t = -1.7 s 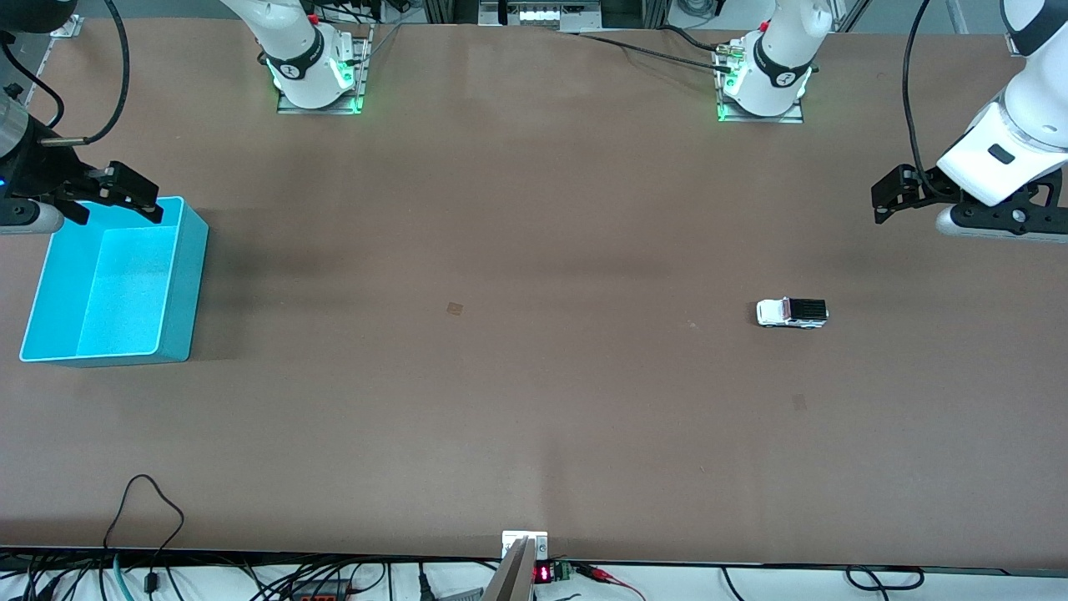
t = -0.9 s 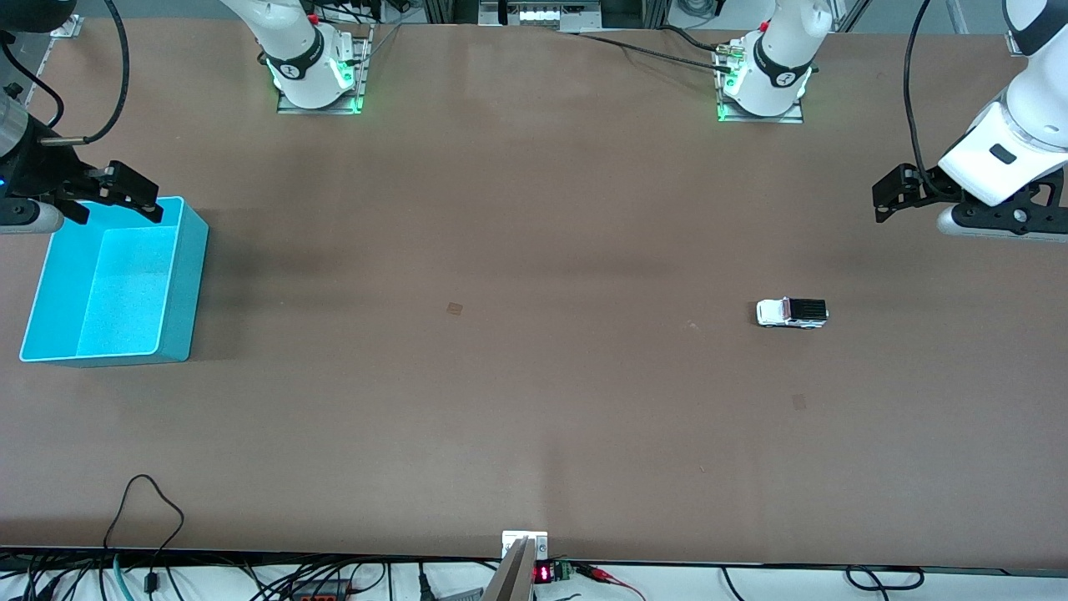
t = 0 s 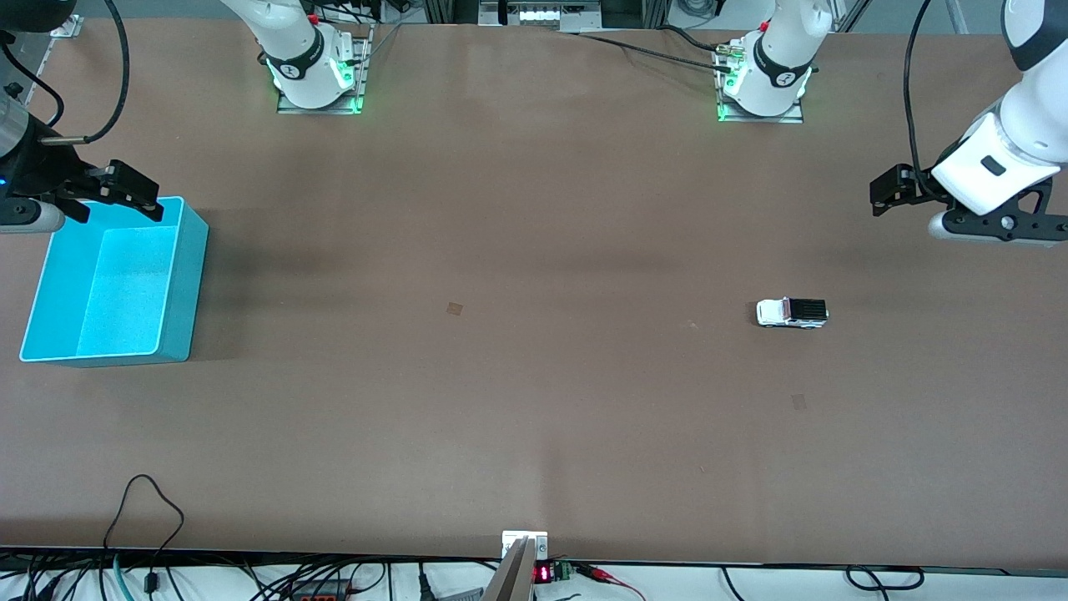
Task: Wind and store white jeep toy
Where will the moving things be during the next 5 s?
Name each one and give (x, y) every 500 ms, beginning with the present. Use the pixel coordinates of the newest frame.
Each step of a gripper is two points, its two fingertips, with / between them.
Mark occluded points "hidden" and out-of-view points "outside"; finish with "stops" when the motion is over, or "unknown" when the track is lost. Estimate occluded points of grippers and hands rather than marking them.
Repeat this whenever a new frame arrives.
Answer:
white toy jeep with black roof: (793, 312) (793, 312) (793, 312) (793, 312) (793, 312) (793, 312) (793, 312) (792, 313) (792, 316) (795, 316) (815, 317)
robot's left gripper: (878, 209)/(946, 214) (876, 196)/(940, 214) (872, 189)/(930, 215) (839, 229)/(885, 261) (819, 246)/(854, 284) (802, 267)/(820, 310) (800, 292)/(807, 334) (802, 296)/(808, 332) (800, 303)/(803, 325) (801, 303)/(804, 325) (816, 303)/(820, 324)

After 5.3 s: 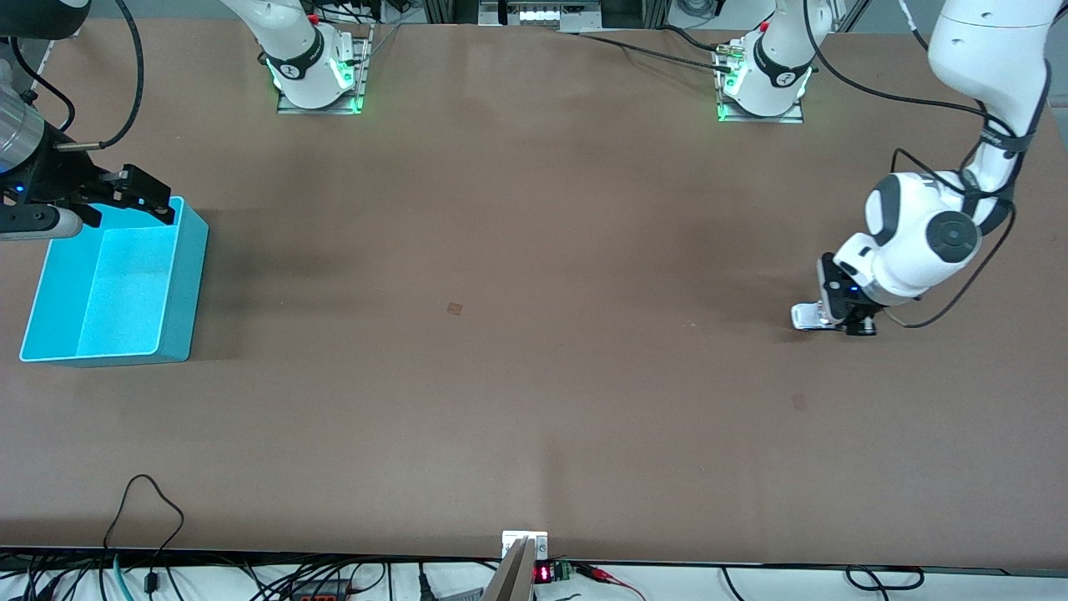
white toy jeep with black roof: (828, 317) (886, 316) (898, 316) (890, 314) (883, 313) (873, 312) (790, 312) (690, 313) (565, 314) (439, 315) (326, 316)
robot's left gripper: (836, 304)/(841, 325) (894, 304)/(898, 325) (908, 304)/(912, 325) (909, 304)/(913, 325) (901, 297)/(906, 325) (918, 288)/(923, 332) (920, 276)/(935, 322) (901, 265)/(932, 306) (863, 266)/(919, 285) (883, 259)/(947, 257) (917, 215)/(981, 209)

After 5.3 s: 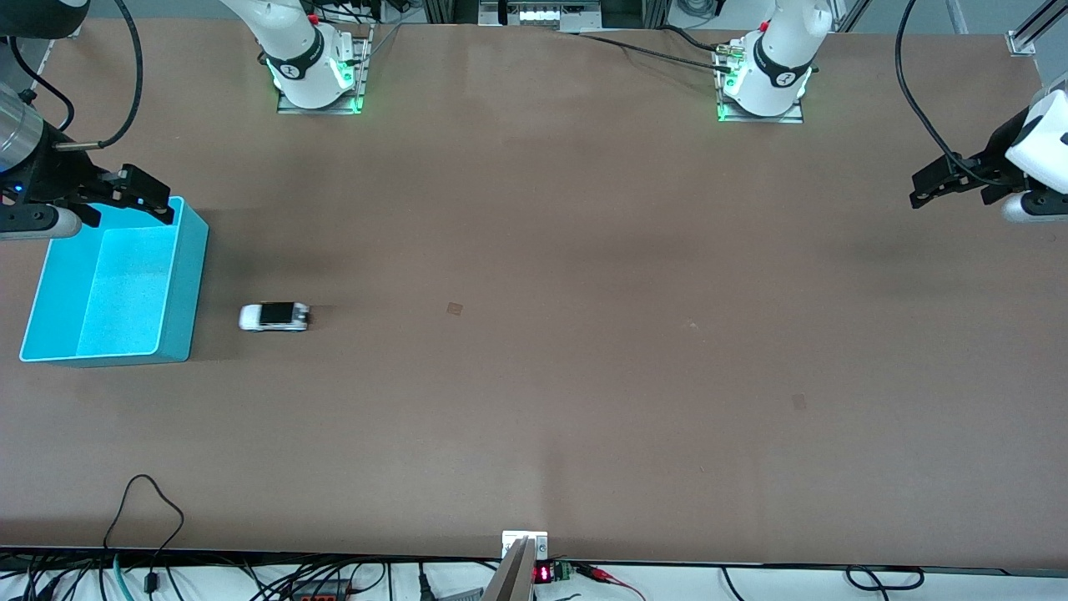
white toy jeep with black roof: (274, 317) (224, 317) (224, 317) (224, 317) (224, 317) (224, 317) (224, 317) (224, 317) (225, 323) (228, 332) (183, 326)
robot's right gripper: (101, 220)/(168, 218) (99, 220)/(166, 218) (128, 224)/(190, 214) (176, 250)/(227, 240) (212, 303)/(250, 274) (210, 344)/(225, 300) (214, 332)/(228, 290) (216, 335)/(229, 293) (223, 328)/(230, 305) (235, 346)/(244, 322) (179, 339)/(201, 318)

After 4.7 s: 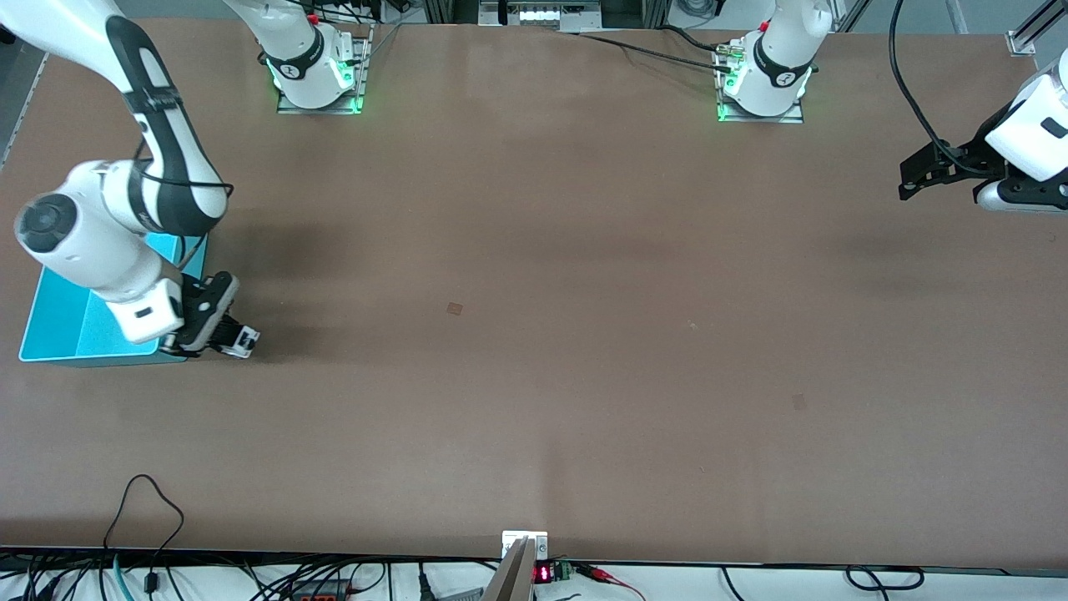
white toy jeep with black roof: (229, 336) (156, 321) (112, 288) (117, 266) (133, 266) (140, 269) stops
robot's right gripper: (218, 348)/(231, 324) (146, 329)/(173, 312) (78, 295)/(107, 287) (100, 270)/(126, 269) (118, 270)/(141, 271) (125, 272)/(148, 272) (101, 276)/(145, 275) (65, 294)/(125, 287) (77, 290)/(140, 279) (107, 249)/(169, 242) (90, 205)/(157, 200)

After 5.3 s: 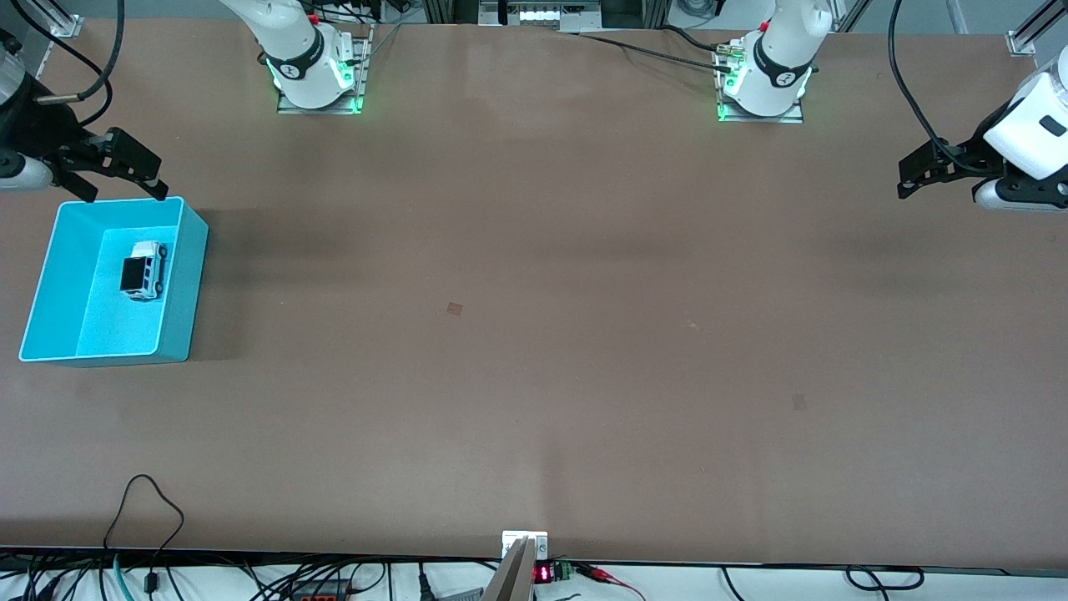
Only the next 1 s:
robot's left gripper: (903, 193)/(970, 196) (883, 201)/(951, 207) (878, 206)/(946, 212)
robot's right gripper: (97, 196)/(161, 194) (115, 224)/(177, 222) (101, 242)/(166, 239)

